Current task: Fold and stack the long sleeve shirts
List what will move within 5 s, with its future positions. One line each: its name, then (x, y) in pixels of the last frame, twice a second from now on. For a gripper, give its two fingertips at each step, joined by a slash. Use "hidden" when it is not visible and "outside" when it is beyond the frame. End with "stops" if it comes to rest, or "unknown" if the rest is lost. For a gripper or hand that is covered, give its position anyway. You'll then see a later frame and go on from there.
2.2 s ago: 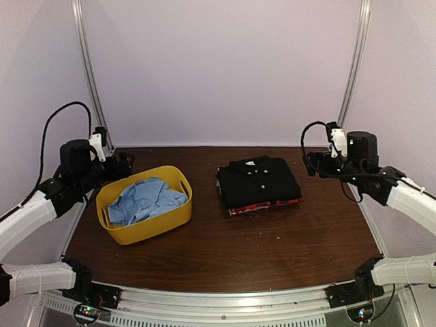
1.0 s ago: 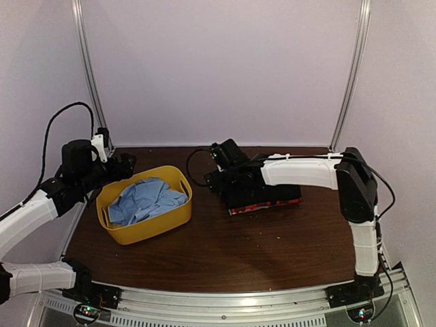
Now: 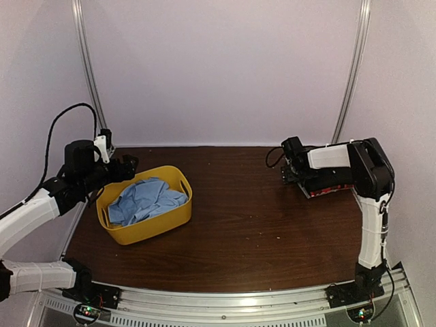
stack of folded shirts: (322, 173) (324, 173) (323, 171) (323, 167) stops
light blue long sleeve shirt: (146, 203) (146, 203) (146, 203) (146, 203) (146, 203) (156, 178) (186, 143) (224, 171) (259, 193) (289, 211) (288, 214)
robot's left gripper: (114, 163)/(137, 160) (117, 165)/(140, 162) (120, 169)/(143, 167) (133, 186)/(155, 185) (143, 209)/(159, 210) (155, 160)/(155, 160) (212, 55)/(212, 55) (256, 100)/(256, 99) (243, 124)/(246, 123) (205, 153)/(220, 156) (163, 209)/(180, 217)
robot's right gripper: (289, 176)/(311, 172) (297, 175)/(322, 177) (312, 196)/(334, 202) (306, 176)/(326, 182) (305, 184)/(325, 190) (307, 177)/(327, 184) (282, 156)/(295, 155) (258, 162)/(263, 159) (309, 150)/(309, 150) (307, 168)/(315, 167) (265, 183)/(286, 178)

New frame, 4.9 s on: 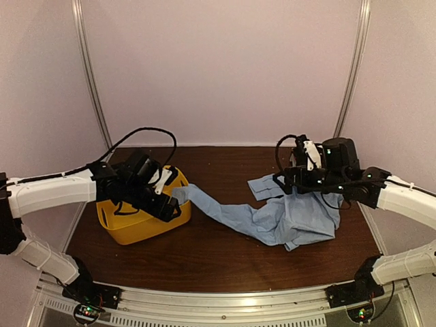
yellow plastic basket: (144, 205) (144, 205) (118, 211) (115, 182) (114, 163) (112, 161) (110, 159) stops
light blue long sleeve shirt: (288, 214) (288, 214) (273, 213) (276, 214) (279, 216) (280, 216) (281, 216) (282, 217) (282, 216) (276, 197) (248, 153)
robot's left gripper: (162, 205)/(180, 214) (161, 214)/(169, 218) (148, 196)/(149, 196) (141, 166)/(142, 166) (138, 149)/(139, 149) (128, 146)/(141, 146) (123, 110)/(143, 108) (173, 182)/(191, 188) (222, 223)/(232, 237) (215, 204)/(215, 204) (161, 95)/(161, 95)
robot's right gripper: (273, 179)/(295, 175) (215, 214)/(235, 204) (221, 214)/(221, 214) (245, 203)/(245, 203) (252, 214)/(252, 214) (251, 217)/(268, 210) (290, 196)/(316, 192) (302, 188)/(330, 186) (304, 201)/(326, 196) (320, 176)/(321, 176) (311, 109)/(311, 109)

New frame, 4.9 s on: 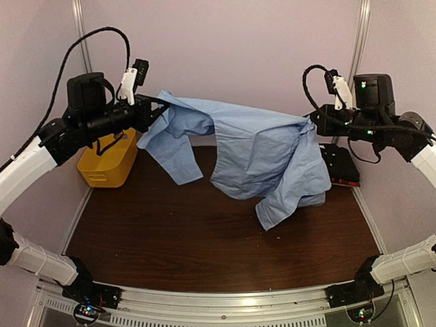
light blue long sleeve shirt: (253, 152) (234, 155) (249, 167) (250, 176) (244, 177) (231, 167) (224, 167) (241, 185) (242, 190) stops
robot's left gripper: (167, 104)/(168, 104) (139, 74)/(140, 74) (184, 103)/(184, 104) (202, 114)/(202, 114) (202, 118)/(203, 118) (172, 114)/(172, 114) (147, 86)/(147, 86) (193, 140)/(193, 140) (201, 152)/(201, 152) (198, 146)/(198, 146) (193, 159)/(193, 159)
robot's right gripper: (312, 116)/(312, 116) (291, 109)/(291, 109) (303, 120)/(306, 120) (258, 166)/(283, 159) (244, 206)/(269, 196) (279, 181)/(279, 181) (284, 144)/(284, 144) (306, 179)/(322, 176) (289, 197)/(303, 192) (288, 201)/(304, 197) (295, 173)/(311, 172)

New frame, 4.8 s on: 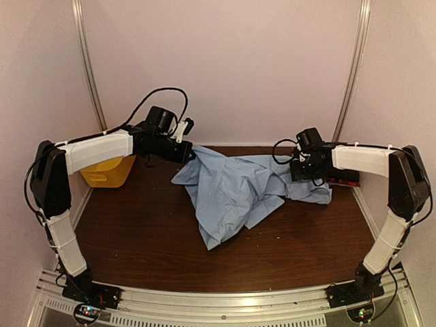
light blue long sleeve shirt: (242, 189) (242, 189) (242, 189) (242, 189) (239, 187) (229, 173) (226, 165) (233, 214) (242, 222) stops
robot's left gripper: (194, 157)/(194, 157) (193, 159)/(194, 159) (193, 157)/(194, 157) (194, 157)/(194, 157) (192, 155)/(193, 156) (174, 134)/(175, 134) (159, 109)/(159, 109) (203, 272)/(205, 280) (219, 224)/(228, 239) (230, 223)/(239, 239) (216, 249)/(219, 254)
robot's right gripper: (293, 175)/(309, 173) (294, 179)/(312, 176) (284, 191)/(303, 185) (285, 186)/(301, 180) (297, 180)/(298, 180) (301, 161)/(301, 161) (307, 125)/(307, 125) (312, 173)/(312, 173) (315, 176)/(315, 176) (320, 172)/(320, 172) (323, 170)/(323, 170)

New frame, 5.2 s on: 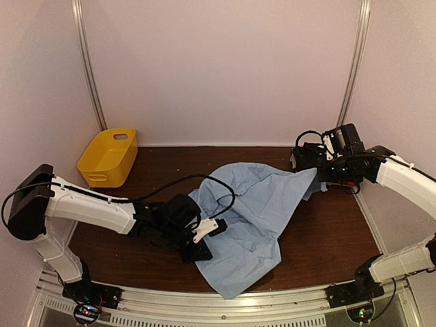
light blue long sleeve shirt: (245, 222) (245, 222) (245, 222) (245, 222) (247, 221) (254, 222) (258, 225) stops
robot's left gripper: (210, 255)/(211, 258) (182, 211)/(194, 217) (171, 217)/(184, 219) (182, 219)/(183, 219) (191, 206)/(192, 206) (302, 246)/(302, 247) (267, 241)/(275, 255) (205, 249)/(218, 259) (216, 243)/(227, 248) (209, 241)/(222, 246) (213, 257)/(226, 263)
robot's right gripper: (323, 170)/(323, 170) (321, 169)/(321, 169) (319, 168)/(319, 168) (318, 168)/(318, 168) (316, 169)/(316, 169) (308, 163)/(308, 163) (308, 168)/(308, 168) stops

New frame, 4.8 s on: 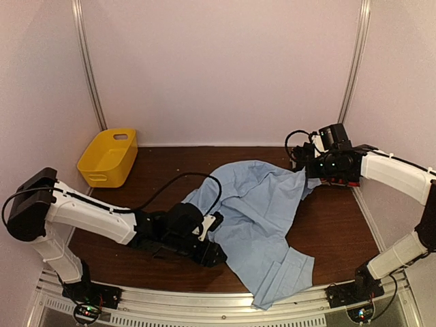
light blue long sleeve shirt: (258, 225) (258, 225) (258, 225) (241, 212) (222, 164) (222, 130) (203, 122) (199, 137) (202, 141) (192, 127) (181, 120)
robot's left gripper: (213, 251)/(226, 258) (215, 254)/(227, 259) (221, 245)/(227, 247) (202, 215)/(203, 215) (143, 107)/(143, 107) (130, 69)/(130, 69) (62, 42)/(62, 41) (44, 43)/(44, 43) (102, 48)/(103, 47) (103, 47)/(103, 47) (11, 38)/(10, 38)
robot's right gripper: (308, 169)/(308, 169) (308, 170)/(308, 170) (308, 170)/(308, 170) (314, 165)/(314, 165) (311, 125)/(311, 125) (320, 73)/(320, 73) (329, 60)/(329, 60) (365, 54)/(365, 54) (327, 69)/(327, 69) (325, 60)/(325, 60) (359, 55)/(359, 55)

